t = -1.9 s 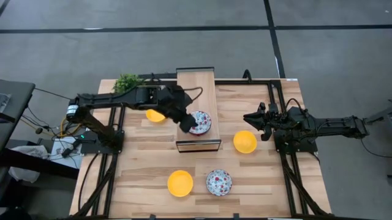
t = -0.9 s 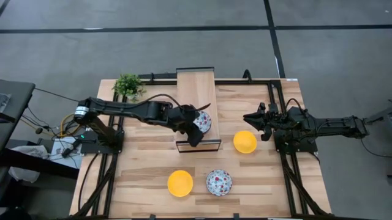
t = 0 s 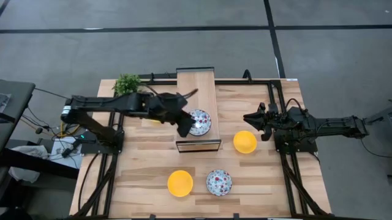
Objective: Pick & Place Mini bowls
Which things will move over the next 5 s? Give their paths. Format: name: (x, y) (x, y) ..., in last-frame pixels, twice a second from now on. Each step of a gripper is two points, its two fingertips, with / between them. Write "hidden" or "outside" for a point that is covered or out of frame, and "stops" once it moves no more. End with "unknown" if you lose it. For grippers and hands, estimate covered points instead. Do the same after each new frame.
robot's left gripper: (192, 117)/(195, 121) (170, 119)/(172, 123) (158, 123)/(159, 127) (153, 122)/(154, 126) (151, 123)/(151, 127) stops
robot's right gripper: (243, 119)/(243, 116) (244, 118)/(243, 116) (248, 127)/(247, 125) (234, 148)/(233, 146) (230, 171)/(230, 169) (233, 176)/(235, 174) (233, 181)/(235, 180) (231, 181)/(233, 180) (228, 179)/(234, 176) stops

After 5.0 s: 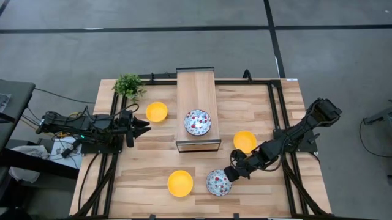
floral patterned bowl: (219, 182) (218, 182) (217, 183) (217, 183) (220, 189) (213, 182) (213, 145) (210, 120) (202, 117) (198, 119) (198, 120)
robot's right gripper: (228, 178)/(233, 176) (222, 185)/(226, 183) (222, 185)/(226, 183) (224, 184)/(226, 183) (225, 188)/(226, 188) (216, 177)/(216, 177) (219, 138)/(219, 138) (218, 117)/(218, 117) (207, 112)/(207, 112) (204, 115)/(204, 115) (203, 116)/(203, 116)

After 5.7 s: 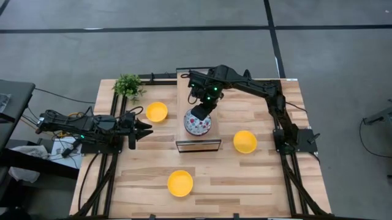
robot's right gripper: (203, 116)/(203, 116) (203, 117)/(204, 116) (203, 118)/(204, 116) (203, 118)/(204, 116) (203, 118)/(204, 116) (203, 118)/(204, 116) (201, 118)/(204, 116) (201, 118)/(205, 114) (201, 115)/(205, 111) (202, 113)/(206, 109) (202, 110)/(207, 106)

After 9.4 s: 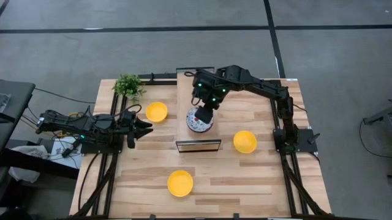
robot's right gripper: (200, 118)/(203, 114) (204, 119)/(205, 117) (203, 118)/(204, 116) (202, 117)/(202, 115) (210, 116)/(211, 114) (215, 116)/(217, 114) (215, 115)/(216, 112) (214, 115)/(215, 113) (214, 113)/(215, 111) (217, 103)/(218, 101) (231, 114)/(233, 112)

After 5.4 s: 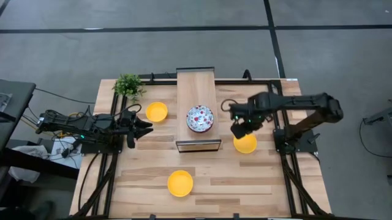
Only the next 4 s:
yellow bowl: (245, 142) (245, 142) (246, 142) (246, 143) (245, 141) (245, 137) (242, 129) (227, 106) (212, 84)
robot's right gripper: (246, 132)/(249, 131) (251, 145)/(257, 143) (252, 149)/(258, 148) (250, 148)/(255, 147) (254, 147)/(254, 147) (263, 144)/(263, 144) (253, 126)/(253, 126) (234, 94)/(234, 94) (216, 81)/(216, 81)

